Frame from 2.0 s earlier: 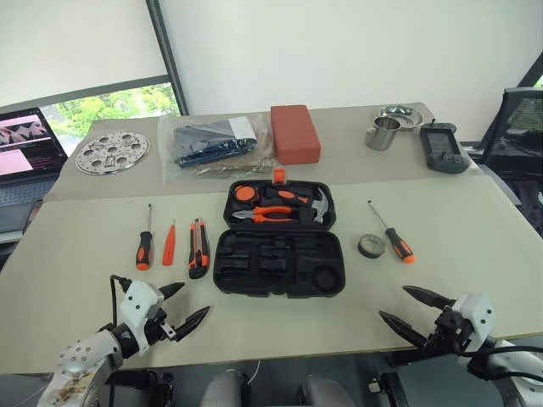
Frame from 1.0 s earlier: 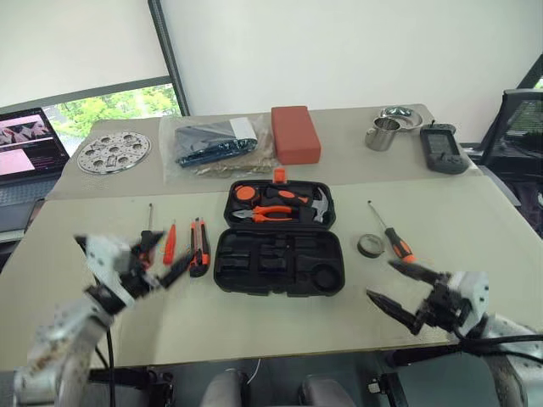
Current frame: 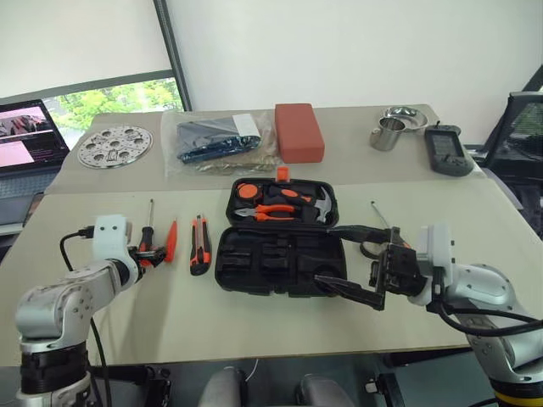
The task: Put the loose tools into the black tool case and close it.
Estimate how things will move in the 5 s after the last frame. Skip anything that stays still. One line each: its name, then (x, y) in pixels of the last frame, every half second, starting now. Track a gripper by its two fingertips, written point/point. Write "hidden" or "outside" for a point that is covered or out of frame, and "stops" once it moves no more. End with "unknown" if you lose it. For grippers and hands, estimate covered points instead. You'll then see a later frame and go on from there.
black and orange screwdriver: (146, 242) (185, 211) (225, 181) (273, 212) (279, 236) (268, 237) (269, 231) stops
left gripper: (134, 251)/(164, 252) (172, 221)/(191, 226) (209, 191)/(218, 200) (250, 209)/(249, 219) (254, 230)/(251, 237) (245, 233)/(241, 240) (247, 224)/(240, 247) (266, 193)/(266, 219) (284, 224)/(283, 226) (278, 222)/(277, 225) (276, 226)/(275, 228)
right gripper: (327, 231)/(314, 277) (349, 221)/(333, 263) (372, 210)/(351, 249) (398, 217)/(374, 254) (404, 221)/(377, 256) (396, 215)/(369, 251) (390, 212)/(361, 247) (384, 213)/(358, 248) (384, 216)/(357, 252) stops

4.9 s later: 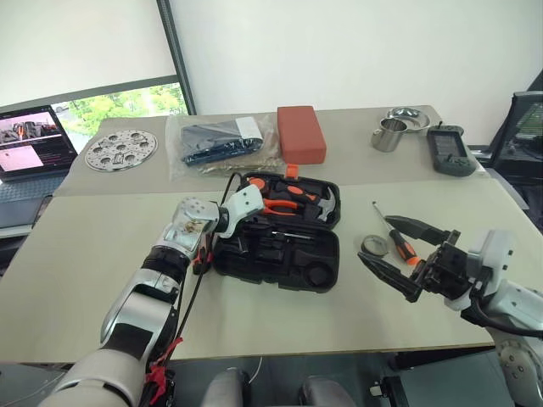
black and orange screwdriver: (396, 237) (396, 237) (396, 237) (399, 237) (354, 218) (309, 226) (290, 238) (291, 240) (293, 242) stops
left gripper: (276, 226)/(275, 228) (278, 226)/(277, 228) (255, 201)/(257, 233) (242, 194)/(248, 236) (218, 191)/(228, 228) (206, 200)/(216, 238) (206, 212)/(214, 251) (207, 213)/(214, 252) (208, 212)/(215, 250) stops
right gripper: (384, 218)/(357, 254) (383, 222)/(358, 258) (403, 238)/(393, 248) (411, 244)/(388, 252) (369, 225)/(360, 235) (328, 229)/(325, 238) (309, 240)/(307, 247) (309, 243)/(306, 251) (304, 225)/(298, 241) (296, 229)/(292, 239) (291, 241)/(290, 244)

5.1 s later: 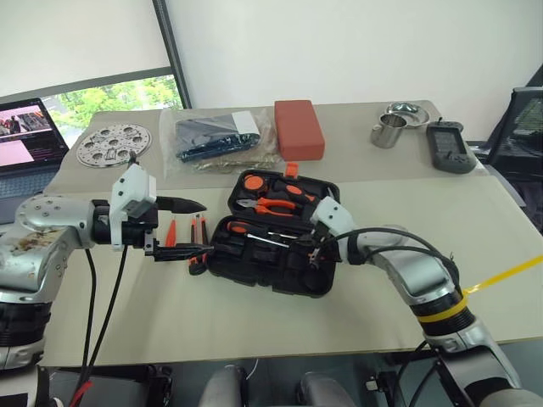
slim orange tester screwdriver: (171, 243) (171, 243) (171, 243) (171, 243) (171, 243) (171, 243) (170, 242) (169, 235) (228, 163) (257, 240) (255, 244)
left gripper: (207, 209)/(215, 248) (207, 209)/(215, 248) (207, 209)/(215, 248) (207, 209)/(215, 248) (189, 222)/(204, 248) (159, 243)/(187, 249) (157, 246)/(180, 247) (162, 241)/(174, 241) (217, 168)/(221, 177) (245, 231)/(242, 240) (244, 236)/(241, 243)
right gripper: (291, 242)/(289, 245) (290, 242)/(288, 245) (289, 242)/(288, 246) (287, 242)/(286, 246) (288, 232)/(283, 247) (290, 215)/(280, 250) (292, 212)/(280, 250) (298, 213)/(284, 249) (330, 209)/(311, 242) (342, 214)/(322, 247) (344, 225)/(327, 260)

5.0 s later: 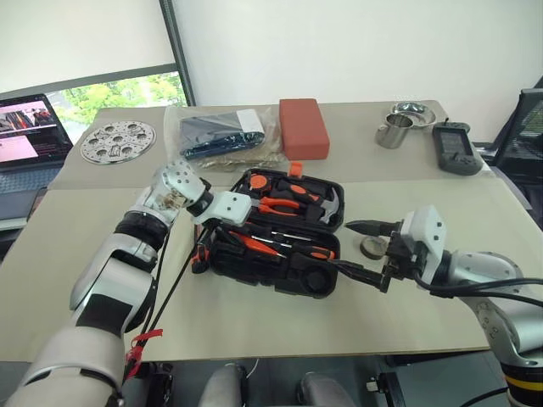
left gripper: (244, 236)/(241, 243) (241, 236)/(237, 243) (238, 236)/(234, 243) (252, 216)/(246, 239) (253, 227)/(249, 237) (244, 236)/(241, 240) (244, 236)/(240, 239) (259, 237)/(255, 241) (261, 241)/(258, 244) (259, 240)/(257, 243) (256, 239)/(254, 242)
right gripper: (344, 225)/(327, 260) (340, 227)/(323, 263) (339, 226)/(322, 262) (338, 226)/(321, 262) (336, 229)/(319, 265) stops

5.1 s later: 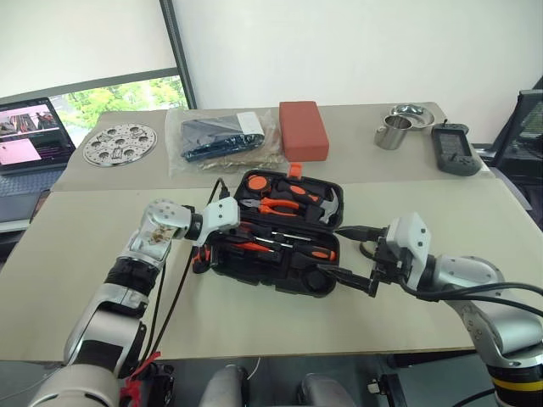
left gripper: (255, 238)/(254, 242) (255, 242)/(254, 245) (254, 235)/(252, 238) (259, 231)/(257, 235) (256, 233)/(255, 236) (255, 231)/(254, 235) (258, 223)/(257, 226) (236, 220)/(241, 231) (213, 217)/(225, 237) (199, 219)/(209, 250) (194, 223)/(202, 258)
right gripper: (333, 231)/(316, 265) (333, 231)/(316, 265) (333, 231)/(316, 265) (333, 231)/(316, 265) (333, 231)/(316, 265) (333, 231)/(316, 265) (333, 231)/(316, 265) (347, 229)/(329, 261) (360, 228)/(341, 257) (366, 231)/(347, 259) (365, 237)/(347, 265)

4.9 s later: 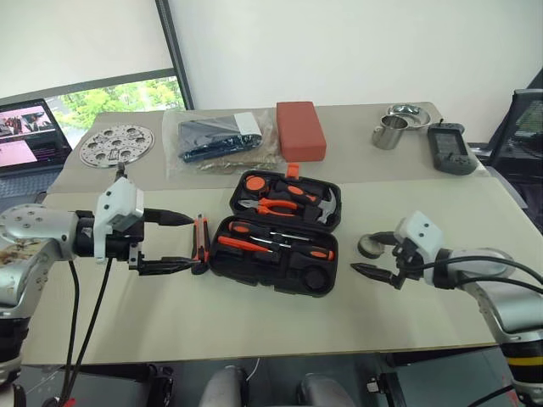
orange and black utility knife: (200, 247) (202, 245) (204, 244) (205, 244) (204, 246) (199, 246) (194, 247) (194, 246) (192, 246) (196, 210) (200, 174)
left gripper: (194, 221)/(201, 261) (193, 228)/(208, 246) (191, 234)/(215, 231) (188, 240)/(214, 240) (187, 247)/(212, 247) (177, 249)/(204, 249) (165, 251)/(194, 250) (175, 251)/(200, 249) (182, 251)/(203, 250) (185, 218)/(205, 219) (188, 185)/(207, 189)
right gripper: (368, 237)/(350, 265) (354, 236)/(338, 268) (339, 235)/(327, 270) (339, 234)/(326, 269) (339, 232)/(323, 267) (337, 233)/(322, 267) (335, 234)/(321, 268) (336, 235)/(321, 269) (336, 237)/(321, 270) (339, 231)/(324, 266) (341, 225)/(327, 261)

